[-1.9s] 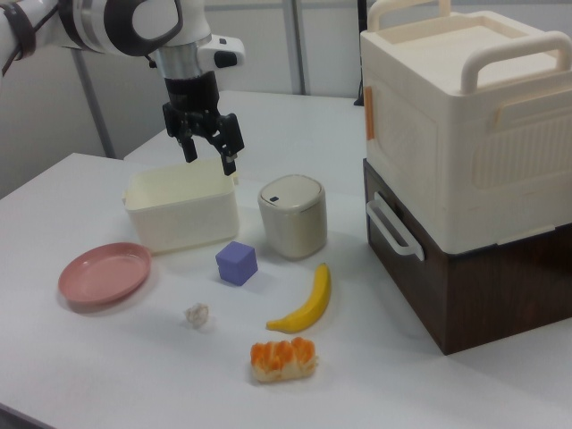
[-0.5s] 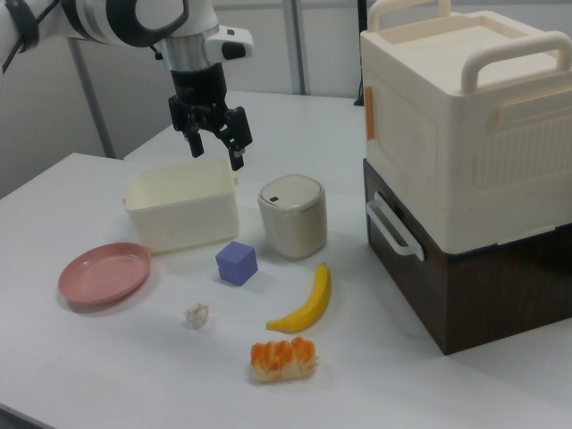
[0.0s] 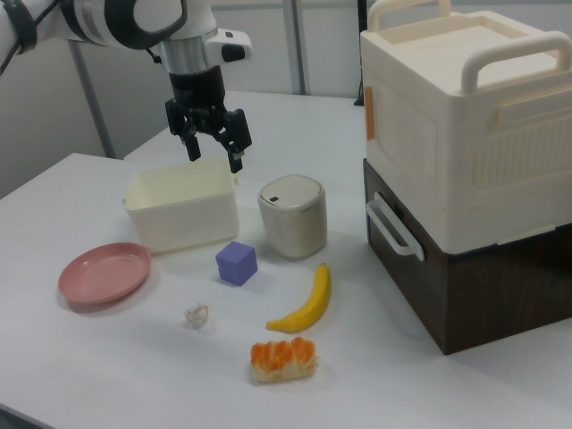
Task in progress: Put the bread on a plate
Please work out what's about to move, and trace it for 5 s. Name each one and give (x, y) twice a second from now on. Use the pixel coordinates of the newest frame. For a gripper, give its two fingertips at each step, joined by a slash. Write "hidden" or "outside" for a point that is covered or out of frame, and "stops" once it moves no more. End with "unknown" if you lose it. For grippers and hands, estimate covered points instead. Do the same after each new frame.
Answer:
orange-topped bread roll: (283, 360) (283, 360) (283, 360) (283, 360) (283, 360) (283, 360) (283, 360) (284, 361) (287, 362) (289, 363) (265, 304)
gripper: (237, 171)/(199, 161) (236, 175)/(198, 164) (229, 201)/(191, 189) (236, 238)/(207, 210) (250, 273)/(238, 242) (276, 313)/(266, 282) (285, 342)/(275, 311) (296, 372)/(284, 340) (298, 381)/(286, 350) (301, 372)/(296, 362) (303, 357)/(300, 354)

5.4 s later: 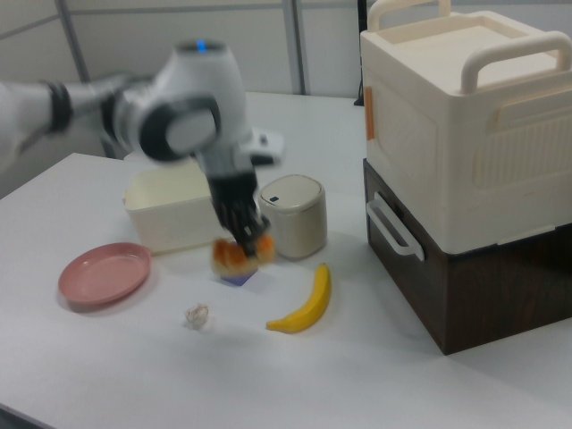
orange-topped bread roll: (243, 254) (188, 234) (144, 233) (108, 246) (96, 258) (97, 271) (98, 278) stops
gripper: (254, 259)/(250, 256) (193, 226)/(187, 225) (149, 222)/(144, 222) (107, 239)/(104, 240) (113, 250)/(110, 251) (113, 250)/(96, 253) (141, 246)/(115, 256) (176, 248)/(143, 260) (213, 217)/(179, 224) (231, 189)/(199, 189) (242, 169)/(213, 164)

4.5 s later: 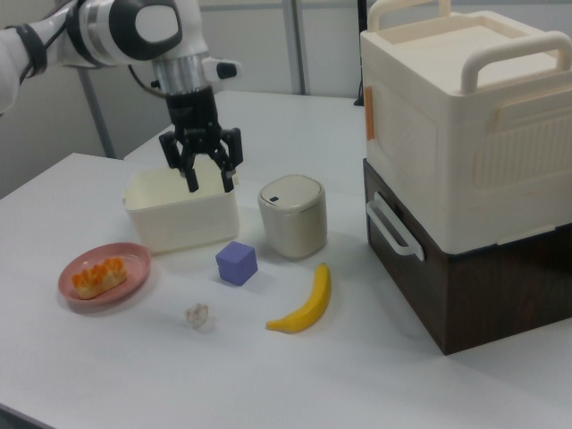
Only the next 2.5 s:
gripper: (229, 192)/(197, 192) (241, 171)/(211, 166) (245, 157)/(215, 149) (233, 169)/(199, 159) (229, 177)/(194, 168) (223, 182)/(187, 172)

